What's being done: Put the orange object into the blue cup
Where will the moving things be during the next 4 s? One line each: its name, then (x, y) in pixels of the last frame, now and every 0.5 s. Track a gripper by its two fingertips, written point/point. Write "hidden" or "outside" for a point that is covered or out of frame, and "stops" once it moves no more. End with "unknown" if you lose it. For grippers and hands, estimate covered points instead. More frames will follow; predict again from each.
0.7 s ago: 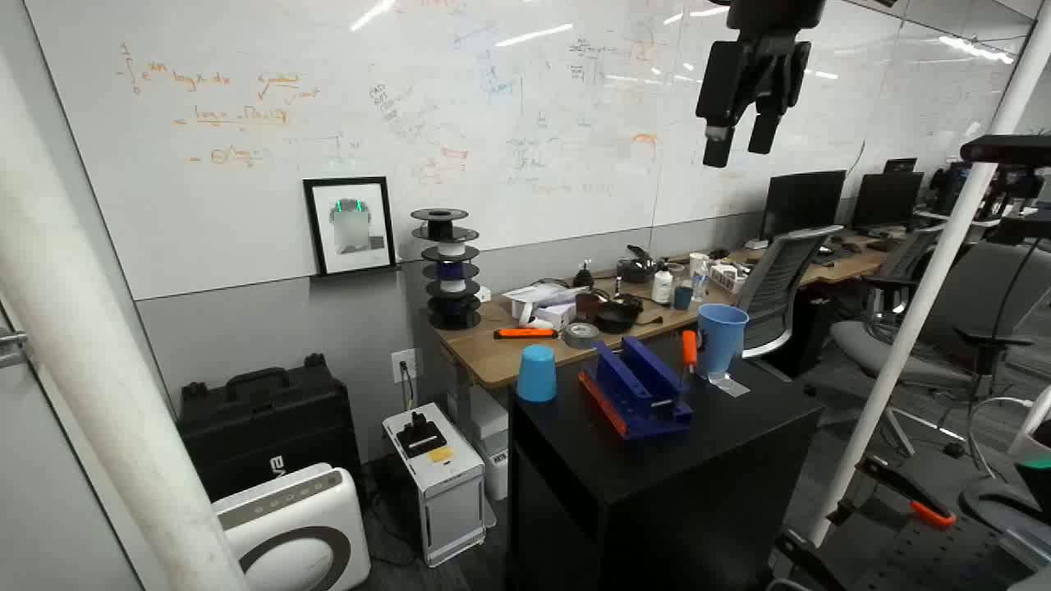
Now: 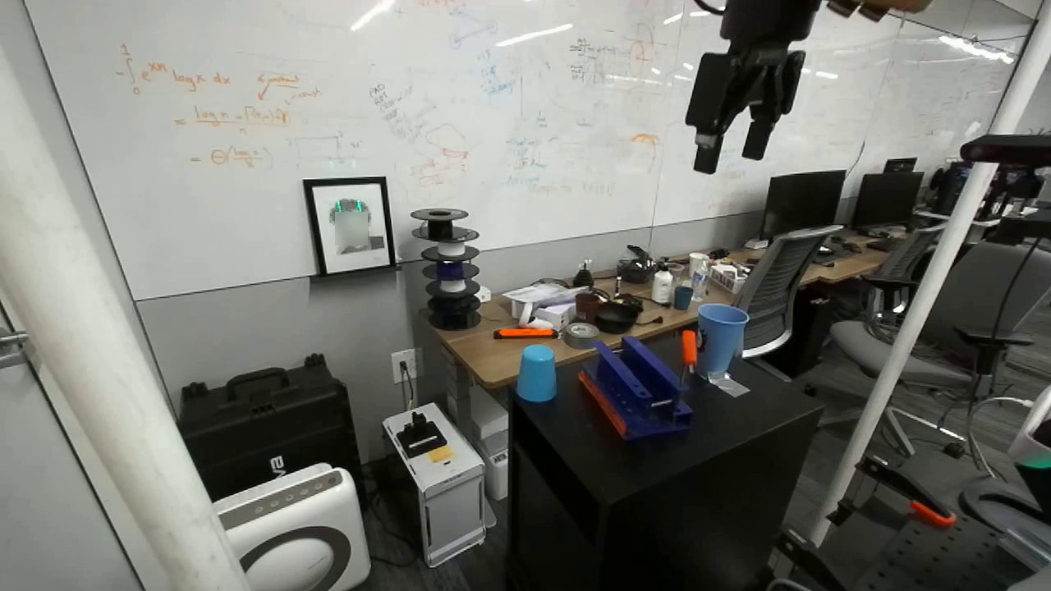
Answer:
orange-handled screwdriver: (686, 363) (686, 363) (686, 363) (686, 362) (680, 344) (674, 326) (691, 308) (710, 289) (729, 271)
black robot gripper: (703, 169)/(752, 156) (695, 231)/(732, 224) (687, 292)/(713, 291) (680, 348)/(694, 353) (674, 324)/(689, 329) (669, 300)/(684, 305) (686, 283)/(701, 288) (704, 266)/(720, 270) (723, 250)/(739, 253)

